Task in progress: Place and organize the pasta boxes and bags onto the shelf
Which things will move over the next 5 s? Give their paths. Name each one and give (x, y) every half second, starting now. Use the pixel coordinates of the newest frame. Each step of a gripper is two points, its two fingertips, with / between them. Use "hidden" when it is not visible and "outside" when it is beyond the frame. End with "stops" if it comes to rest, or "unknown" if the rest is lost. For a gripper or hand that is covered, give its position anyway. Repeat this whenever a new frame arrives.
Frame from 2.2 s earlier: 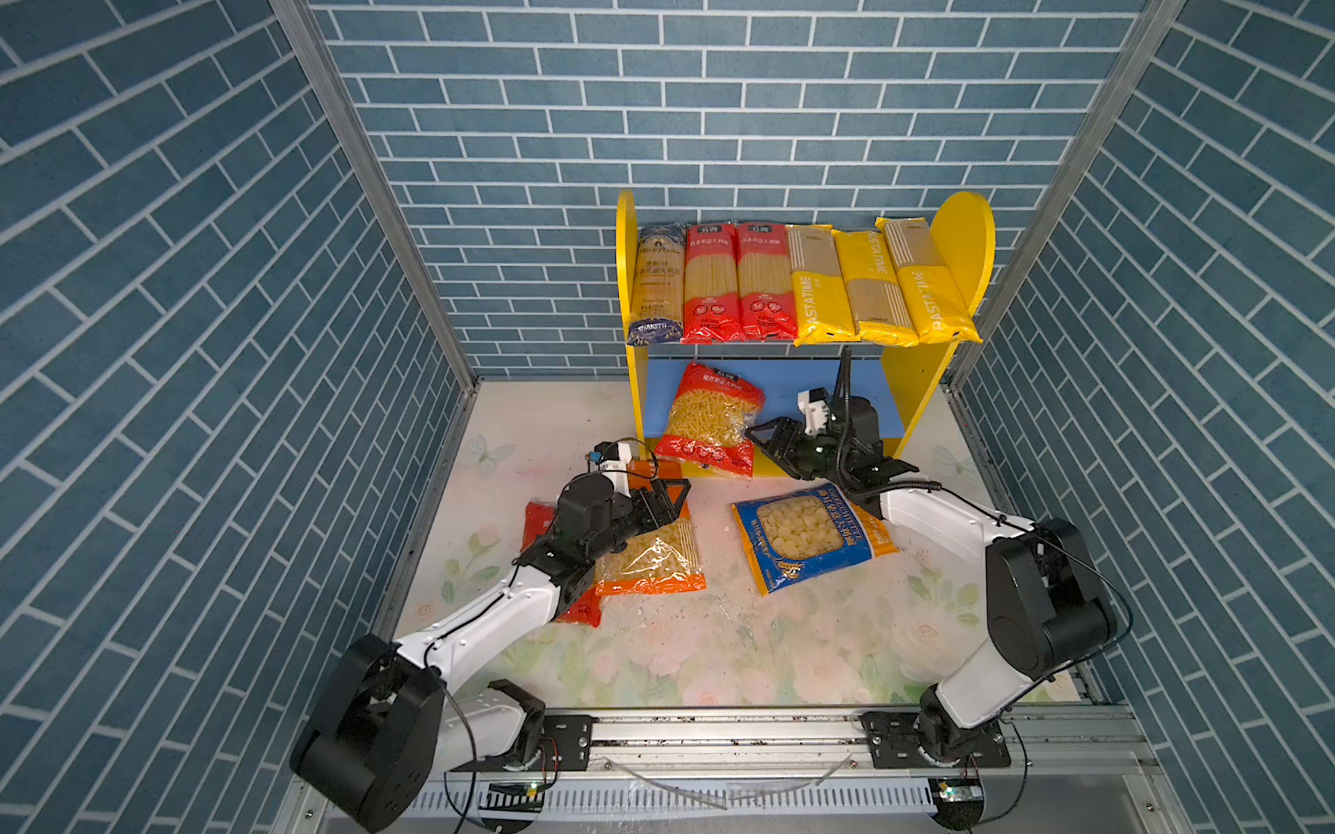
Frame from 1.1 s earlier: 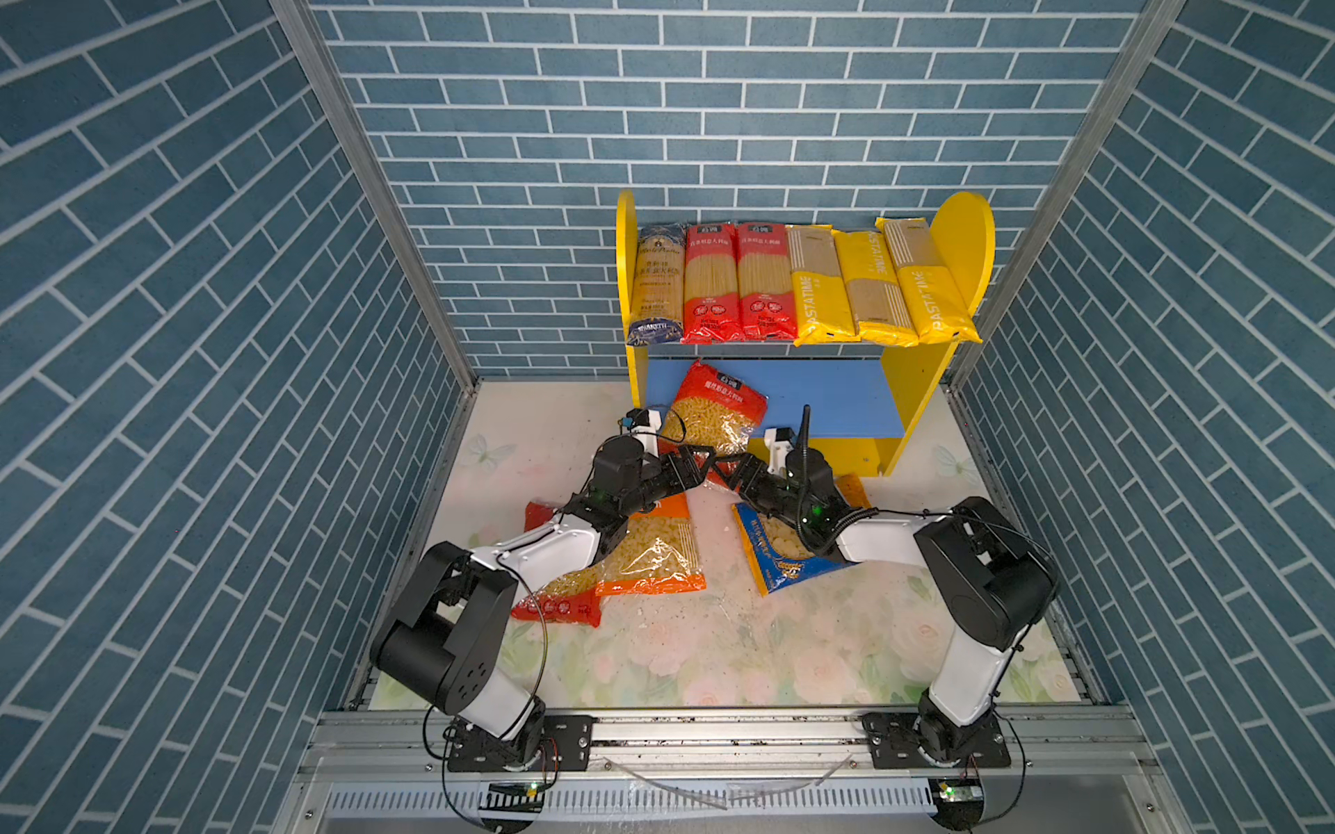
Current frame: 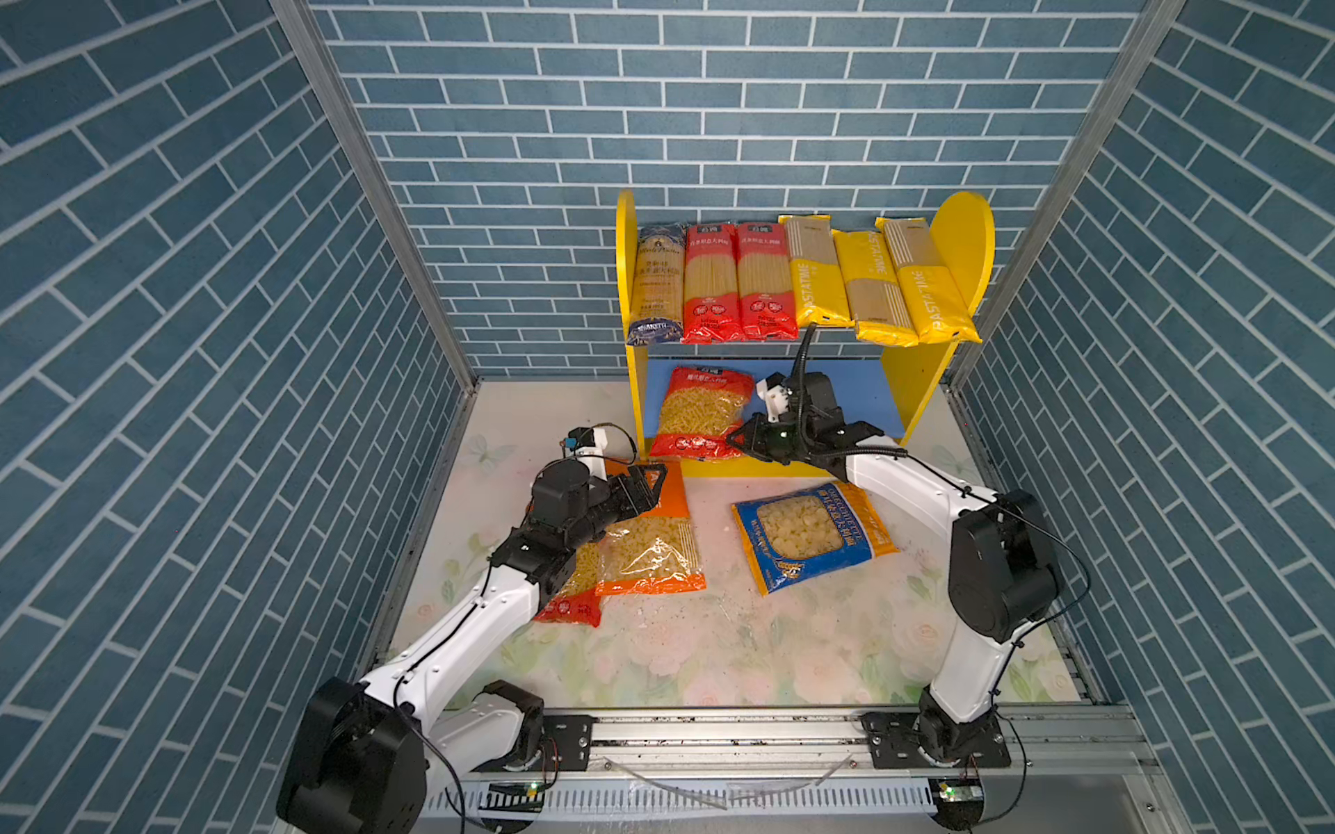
robot's left gripper: (635, 479)/(665, 469) (636, 482)/(665, 471) (640, 486)/(668, 474) (641, 490)/(669, 478) (634, 494)/(662, 483) (631, 497)/(660, 486) (629, 498)/(659, 487) (628, 502)/(657, 491) (623, 507)/(653, 496) (531, 541)/(566, 514) (492, 578)/(526, 542)
robot's right gripper: (729, 439)/(732, 440) (716, 432)/(723, 435) (730, 435)/(749, 450) (705, 448)/(719, 462) (701, 426)/(704, 429) (709, 420)/(711, 422) (701, 428)/(703, 431) (707, 427)/(709, 430) (711, 436)/(721, 451) (676, 511)/(694, 518) (571, 562)/(593, 554)

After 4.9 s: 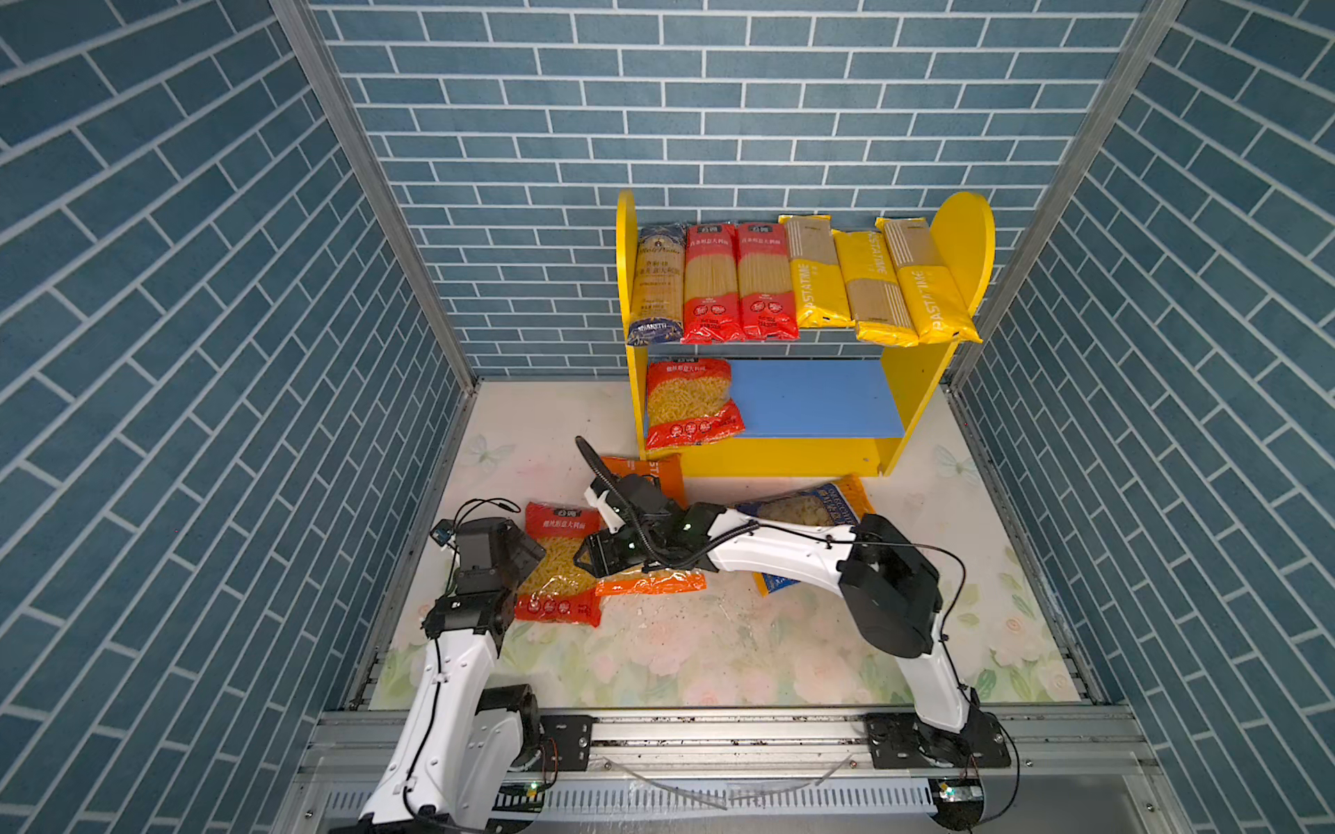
red macaroni bag: (559, 565) (565, 565) (569, 564) (570, 563) (565, 563) (586, 569) (607, 528) (633, 532) (660, 537) (677, 540) (683, 543)
robot's left gripper: (493, 576)/(525, 539) (509, 581)/(540, 550) (519, 584)/(550, 553) (520, 589)/(550, 558) (499, 577)/(531, 545) (479, 549)/(516, 516) (492, 531)/(527, 501) (588, 532)/(622, 517) (607, 573)/(639, 556) (637, 565)/(661, 554) (647, 557)/(664, 550)
robot's right gripper: (576, 559)/(598, 551) (606, 563)/(632, 557) (601, 560)/(627, 559) (588, 569)/(613, 568) (589, 565)/(593, 564) (587, 555)/(590, 554) (615, 509)/(617, 508) (696, 534)/(698, 534) (707, 544)/(723, 548) (697, 544)/(710, 548) (695, 545)/(697, 545)

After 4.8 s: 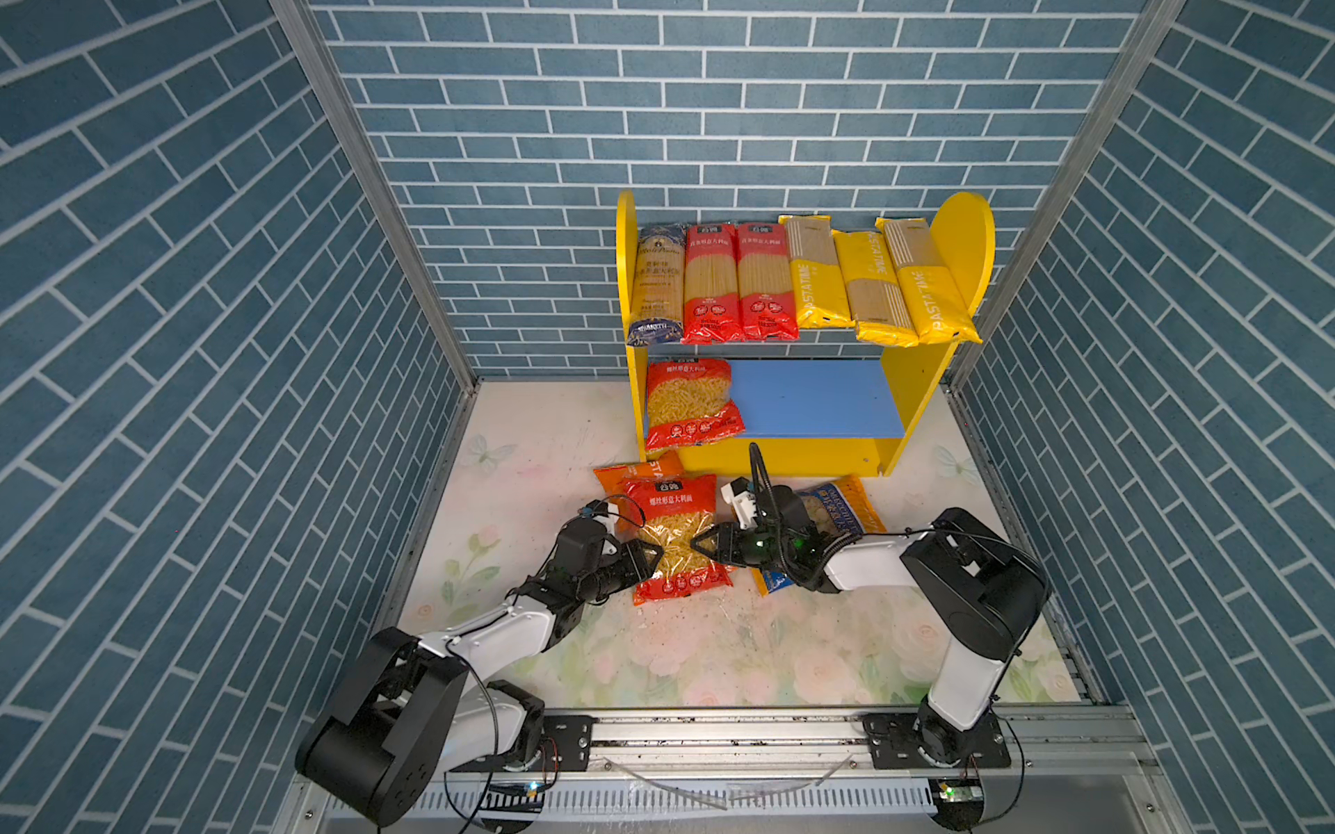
red macaroni bag: (678, 540) (690, 546) (768, 536) (785, 483) (795, 437) (808, 423) (804, 424) (790, 420) stops
robot's left gripper: (646, 559)/(663, 552) (648, 555)/(668, 547) (654, 535)/(676, 529) (682, 544)/(705, 540) (685, 539)/(708, 535) (685, 537)/(710, 532) (692, 541)/(718, 537) (692, 540)/(717, 536) (693, 540)/(718, 535) (708, 534)/(735, 532) (725, 525)/(753, 526)
robot's right gripper: (691, 545)/(699, 547) (704, 542)/(706, 543) (762, 524)/(765, 524) (789, 479)/(792, 478) (796, 418)/(798, 418) (817, 418)/(820, 419) (821, 432)/(823, 433) (792, 418)/(794, 420) (785, 415)/(800, 425) (798, 430)/(816, 444) (795, 464)/(817, 481)

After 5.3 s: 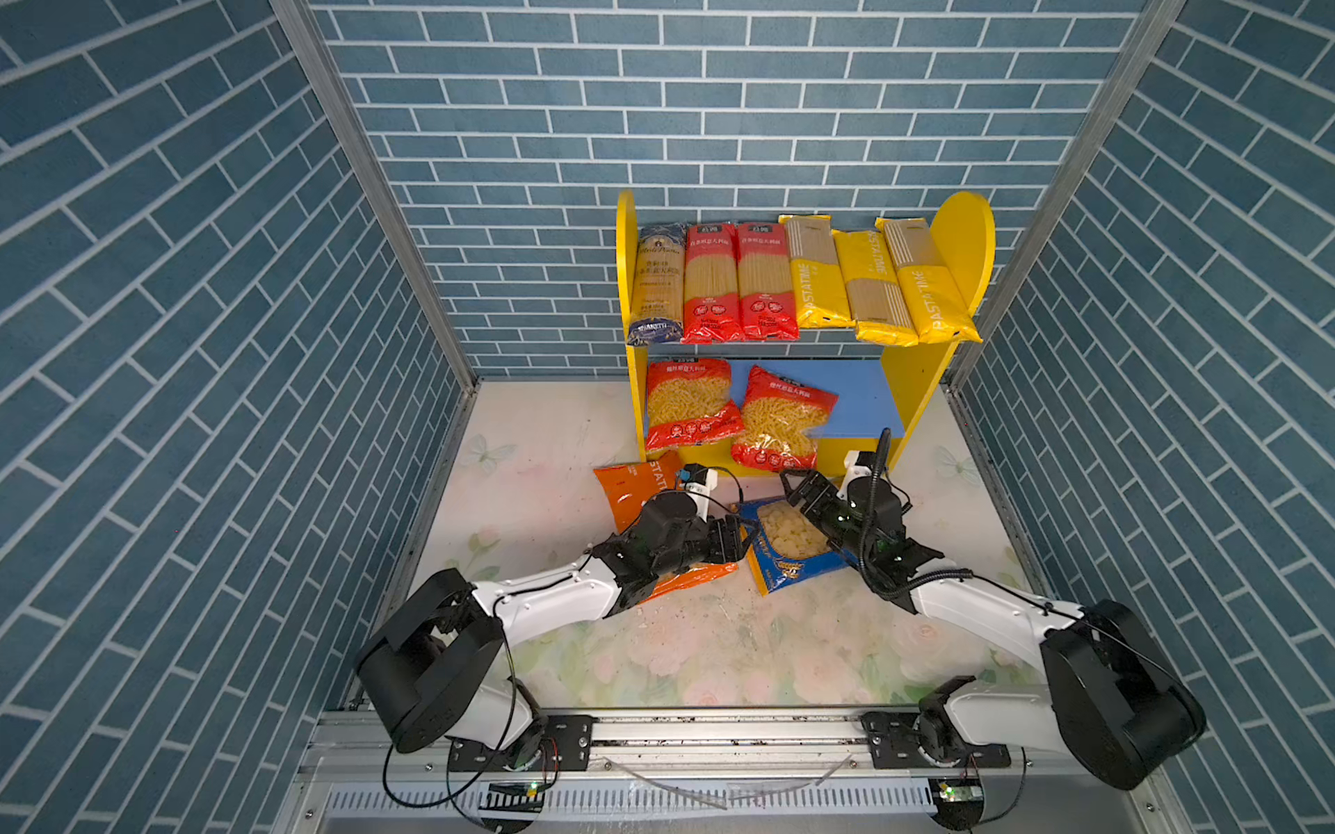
robot's left gripper: (731, 527)/(760, 528) (738, 534)/(767, 537) (732, 536)/(762, 538) (707, 535)/(738, 538) (704, 537)/(736, 540) (695, 545)/(727, 548) (667, 536)/(702, 538) (608, 543)/(647, 534) (595, 566)/(631, 553) stops
robot's right gripper: (785, 472)/(808, 495) (777, 463)/(790, 483) (784, 441)/(792, 449) (798, 423)/(802, 427) (803, 417)/(804, 418) (789, 410)/(790, 411) (789, 417)/(794, 422) (782, 449)/(791, 458) (712, 525)/(727, 529) (700, 536)/(727, 537) (699, 548)/(709, 548)

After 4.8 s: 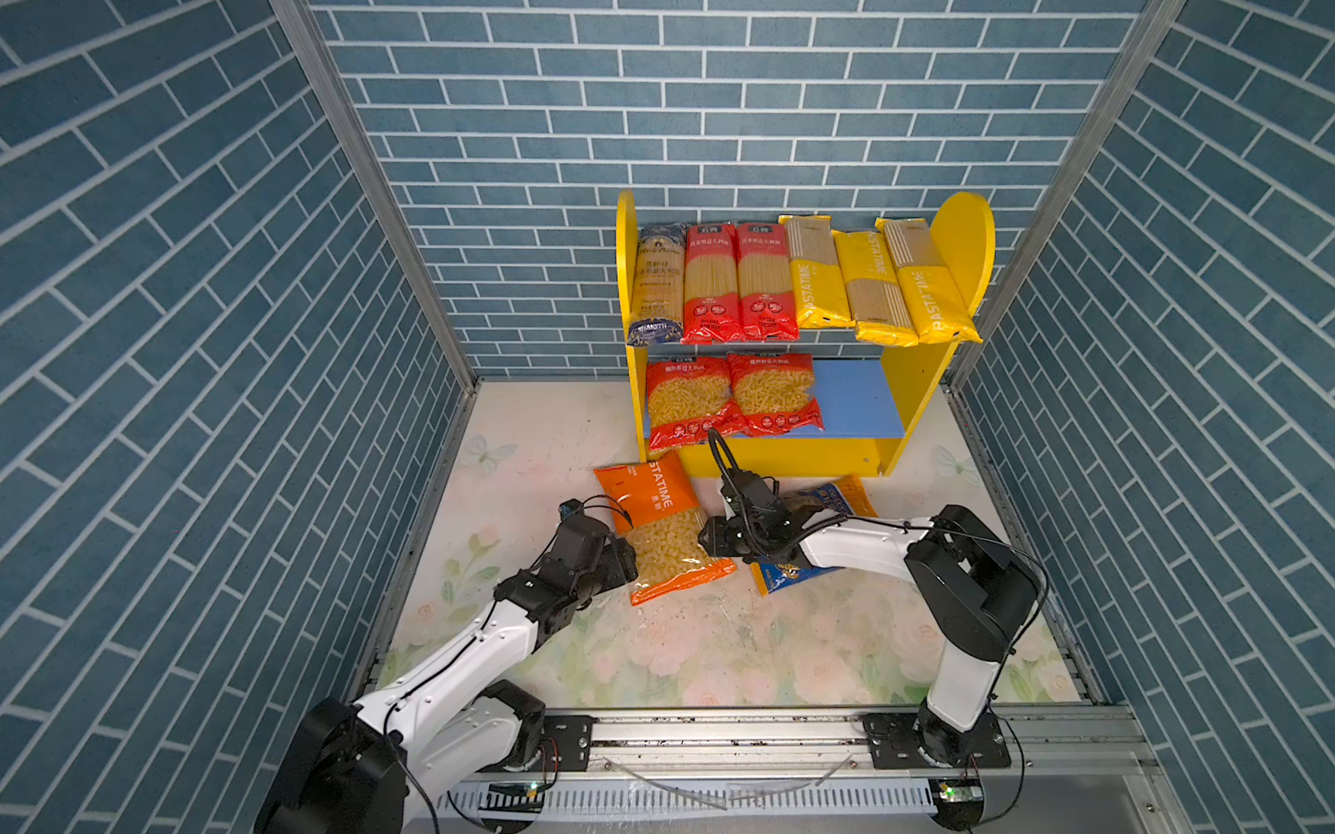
orange macaroni bag: (665, 528) (655, 532) (655, 532) (650, 532) (654, 540) (666, 558) (672, 565) stops
robot's left gripper: (597, 566)/(634, 553) (585, 552)/(624, 539) (581, 554)/(620, 540) (589, 551)/(626, 537) (586, 546)/(623, 532) (591, 551)/(628, 538) (599, 570)/(637, 559) (597, 580)/(637, 569) (609, 573)/(644, 562) (629, 563)/(650, 555) (623, 568)/(646, 558)
robot's right gripper: (698, 540)/(716, 540) (697, 562)/(699, 562) (706, 565)/(724, 566) (683, 565)/(701, 567) (686, 574)/(688, 574) (711, 591)/(723, 590) (709, 566)/(732, 567) (696, 558)/(726, 563) (702, 555)/(729, 562) (694, 557)/(712, 562) (696, 549)/(699, 550)

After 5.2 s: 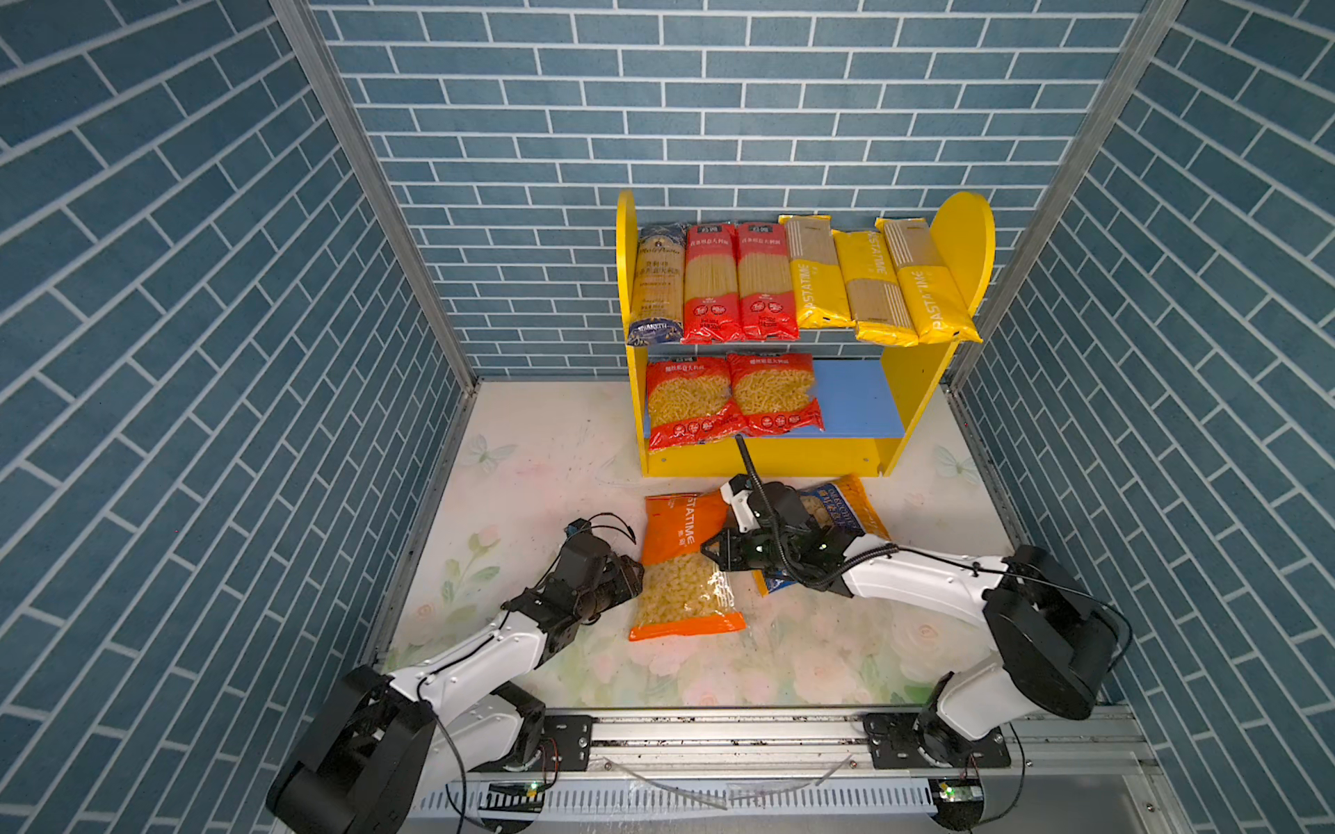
orange macaroni bag: (686, 565) (750, 567) (796, 555) (830, 541) (844, 525) (855, 515) (872, 488) (884, 454) (899, 439) (904, 430) (880, 411)
robot's left gripper: (619, 580)/(643, 569) (636, 554)/(662, 545) (674, 543)/(702, 538) (698, 542)/(727, 541) (748, 538)/(781, 547) (776, 533)/(810, 544) (784, 537)/(818, 548) (805, 523)/(839, 534) (812, 527)/(845, 539) (819, 526)/(852, 538) (825, 521)/(859, 534)
robot's right gripper: (702, 549)/(705, 549) (730, 542)/(733, 540) (790, 517)/(793, 514) (813, 500)/(817, 497) (829, 486)/(833, 483) (837, 478)/(841, 475) (864, 455)/(868, 452) (868, 395)/(874, 392) (893, 398)/(899, 395) (893, 387)/(898, 385) (881, 367)/(887, 365)

